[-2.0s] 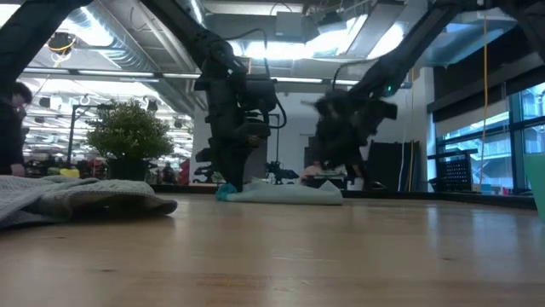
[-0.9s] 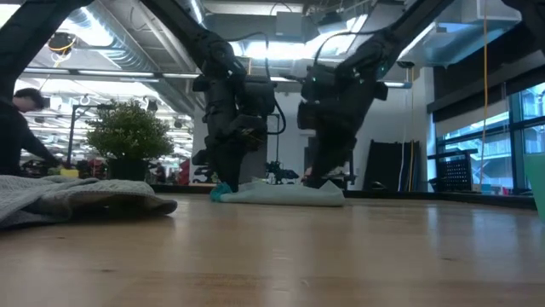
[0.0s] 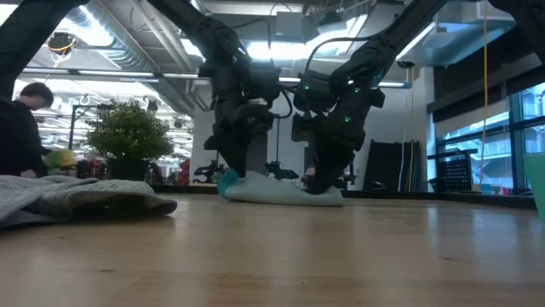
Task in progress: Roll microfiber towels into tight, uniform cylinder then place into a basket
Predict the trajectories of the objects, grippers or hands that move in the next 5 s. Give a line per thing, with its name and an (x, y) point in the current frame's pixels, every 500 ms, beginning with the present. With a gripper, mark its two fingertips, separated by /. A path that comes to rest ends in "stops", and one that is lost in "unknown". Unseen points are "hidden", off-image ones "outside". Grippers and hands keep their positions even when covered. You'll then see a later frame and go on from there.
robot's left gripper: (240, 175)/(240, 175) (239, 178)/(240, 178) (237, 177)/(241, 177) (245, 131)/(249, 130) (231, 105)/(235, 103) (229, 108)/(232, 106) (235, 164)/(237, 164) (229, 169)/(231, 169) (222, 114)/(223, 111) (203, 68)/(203, 64) (196, 81)/(196, 76)
robot's right gripper: (317, 200)/(316, 202) (318, 201)/(317, 203) (318, 201)/(317, 203) (318, 201)/(317, 203) (317, 197)/(316, 200) (307, 183)/(306, 186) (324, 154)/(323, 157) (337, 118)/(336, 123) (331, 112)/(328, 120) (320, 104)/(314, 116) (313, 100)/(308, 112)

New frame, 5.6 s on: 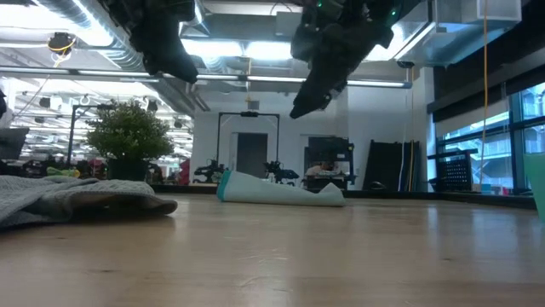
pale towel with teal trim: (276, 191) (276, 191) (276, 191) (276, 191) (272, 190) (272, 190) (275, 188) (296, 155) (341, 109) (464, 44) (542, 90)
robot's left gripper: (196, 82)/(196, 76) (196, 82)/(196, 76) (196, 81)/(196, 76) (196, 82)/(196, 76) (196, 82)/(196, 77) (196, 82)/(196, 76) (196, 82)/(196, 77) (196, 82)/(196, 76) (196, 82)/(196, 76) (198, 80)/(199, 74) (206, 71)/(206, 65)
robot's right gripper: (297, 104)/(292, 116) (284, 124)/(280, 136) (281, 162)/(281, 170) (283, 197)/(284, 197) (276, 206)/(277, 204) (274, 204)/(278, 206) (276, 205)/(277, 206) (282, 174)/(283, 175) (322, 117)/(324, 118) (434, 56)/(436, 58) outside

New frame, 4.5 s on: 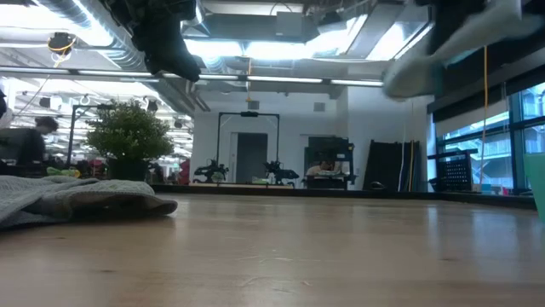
pale towel with teal trim: (464, 44) (542, 90) hidden hidden hidden hidden hidden hidden hidden hidden hidden
robot's left gripper: (198, 80)/(199, 74) (206, 71)/(206, 65) (218, 57)/(217, 52) (222, 52)/(222, 46) stops
robot's right gripper: (434, 56)/(436, 58) outside outside outside outside outside outside outside outside outside outside

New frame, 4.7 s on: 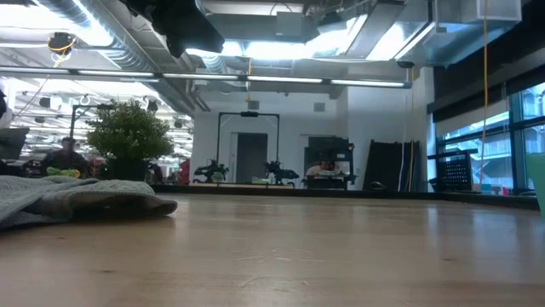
gray waffle-weave towel: (72, 199) (72, 199) (72, 199) (72, 199) (84, 203) (112, 208) (138, 210) stops
robot's left gripper: (223, 50)/(223, 44) (222, 49)/(222, 42) (146, 88)/(147, 80) (65, 140)/(74, 135) (47, 203)/(57, 202) (173, 206)/(181, 201) (221, 145)/(227, 139) (186, 152)/(193, 149) (206, 182)/(213, 179) (204, 197)/(211, 195) (205, 198)/(212, 196)
robot's right gripper: outside outside (540, 56)/outside (499, 34)/(510, 57) (490, 33)/(501, 55) (490, 33)/(501, 55) (475, 32)/(483, 53) (450, 27)/(456, 49) (446, 35)/(453, 55) (444, 41)/(451, 59) (445, 42)/(452, 60)

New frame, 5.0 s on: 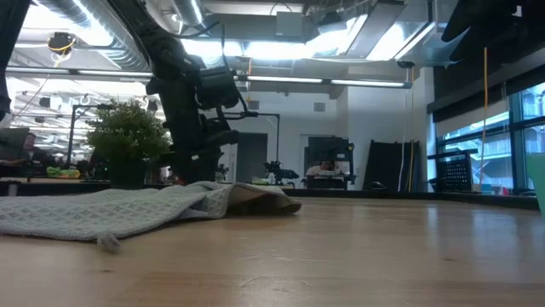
gray waffle-weave towel: (138, 210) (138, 210) (139, 209) (155, 198) (158, 184) (159, 182) (160, 180) (162, 178) (162, 173) (160, 165) (152, 157)
robot's left gripper: (205, 198)/(212, 196) (201, 199)/(208, 197) (206, 181)/(206, 181) (205, 118)/(205, 118) (154, 67)/(154, 67) (159, 56)/(159, 56) (160, 54)/(160, 54) (165, 50)/(165, 50) (157, 40)/(157, 40) (151, 24)/(151, 24) (147, 11)/(147, 11)
robot's right gripper: (445, 42)/(452, 60) (445, 42)/(452, 60) (442, 40)/(448, 58) (394, 40)/(399, 56) (328, 73)/(331, 85) (242, 71)/(239, 81) (204, 91)/(197, 98) (206, 114)/(195, 121) (238, 133)/(222, 144) (255, 139)/(235, 152) (259, 152)/(242, 164)

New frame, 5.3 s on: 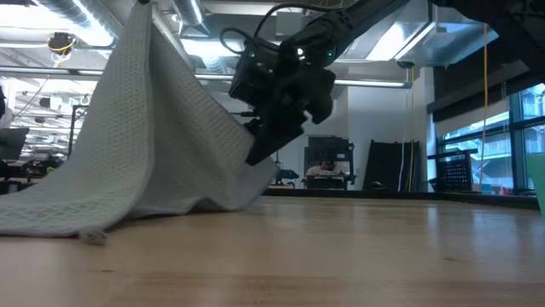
gray waffle-weave towel: (146, 152) (147, 147) (238, 119) (255, 115) (281, 113) (280, 115) (274, 119) (271, 114) (281, 107) (292, 118) (289, 138)
robot's left gripper: (147, 5)/(147, 5) (144, 5)/(144, 5) (168, 8)/(168, 8) (201, 16)/(201, 16) (229, 13)/(229, 13) outside outside (216, 23)/(216, 23) (226, 15)/(226, 15) (214, 8)/(214, 8) (170, 48)/(170, 48)
robot's right gripper: (252, 159)/(241, 166) (251, 141)/(251, 141) (293, 76)/(292, 76) (315, 42)/(315, 43) (326, 34)/(326, 34) (344, 45)/(344, 45) (342, 39)/(342, 39) (325, 36)/(325, 36) (341, 31)/(341, 31) (380, 68)/(380, 68) (405, 96)/(405, 96)

